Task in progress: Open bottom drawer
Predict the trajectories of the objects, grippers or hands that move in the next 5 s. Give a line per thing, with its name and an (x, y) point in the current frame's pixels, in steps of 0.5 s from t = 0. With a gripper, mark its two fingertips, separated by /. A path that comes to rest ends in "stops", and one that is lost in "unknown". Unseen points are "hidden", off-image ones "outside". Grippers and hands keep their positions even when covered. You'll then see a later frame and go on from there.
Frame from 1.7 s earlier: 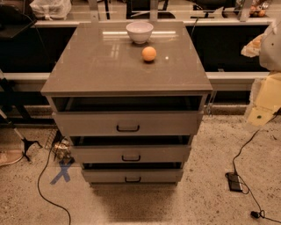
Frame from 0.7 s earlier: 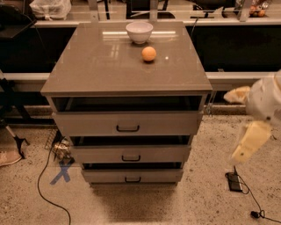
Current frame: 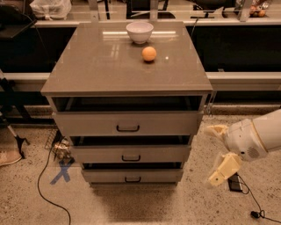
robot gripper with yellow fingers: (205, 130)/(210, 184) (201, 137)/(205, 189) (197, 143)/(200, 193) (190, 152)/(194, 199) (183, 160)/(188, 204) (175, 167)/(182, 210) (164, 173)/(174, 216) (154, 179)/(165, 220) (152, 180)/(161, 220) (152, 177)/(156, 217) (154, 174)/(155, 212)

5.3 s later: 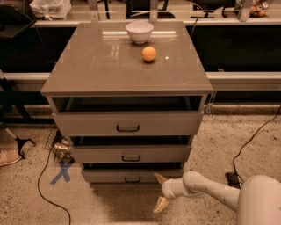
robot gripper with yellow fingers: (154, 174)/(154, 212) (151, 169)/(152, 207) (151, 163)/(151, 200) (152, 162)/(151, 194) (154, 165)/(152, 187) (156, 168)/(154, 181) (156, 170)/(155, 179) (156, 170)/(155, 179) (156, 170)/(155, 179) (156, 170)/(155, 183) (158, 166)/(156, 192)

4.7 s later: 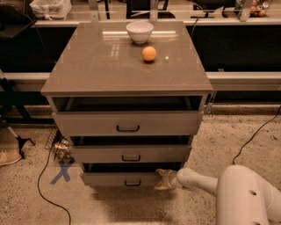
robot gripper with yellow fingers: (156, 171)/(155, 188) (160, 164)/(157, 195) (159, 162)/(157, 198) (157, 164)/(155, 195) (154, 168)/(152, 187) (155, 175)/(155, 186) (156, 178)/(156, 189) (156, 178)/(156, 189) (156, 178)/(156, 189) (157, 174)/(156, 192) (159, 167)/(157, 202)

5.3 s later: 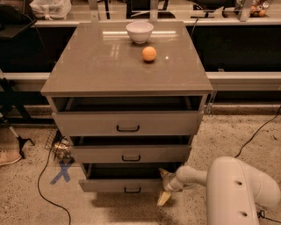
gray drawer with black handle: (131, 178) (131, 179) (131, 181) (131, 182) (130, 184) (131, 184) stops
robot gripper with yellow fingers: (159, 169)/(159, 205) (159, 174)/(158, 201) (160, 181)/(159, 193) (160, 184)/(160, 197) (161, 188)/(160, 200) (162, 188)/(161, 201) (163, 191)/(162, 204) (163, 191)/(162, 204) (163, 191)/(162, 203) (165, 188)/(162, 208) (163, 188)/(162, 214)

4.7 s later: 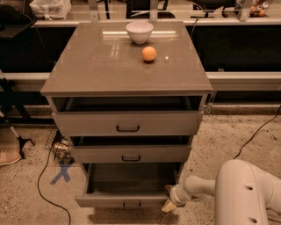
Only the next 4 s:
gray drawer with black handle: (131, 186) (131, 187) (131, 188) (130, 190) (130, 193) (130, 194) stops
robot gripper with yellow fingers: (165, 187)/(162, 210) (162, 189)/(161, 216) (160, 190)/(160, 221) (157, 195)/(159, 223) (155, 205)/(155, 219) (156, 208)/(156, 221) (156, 210)/(157, 223) (157, 210)/(158, 223) (159, 210)/(162, 223)

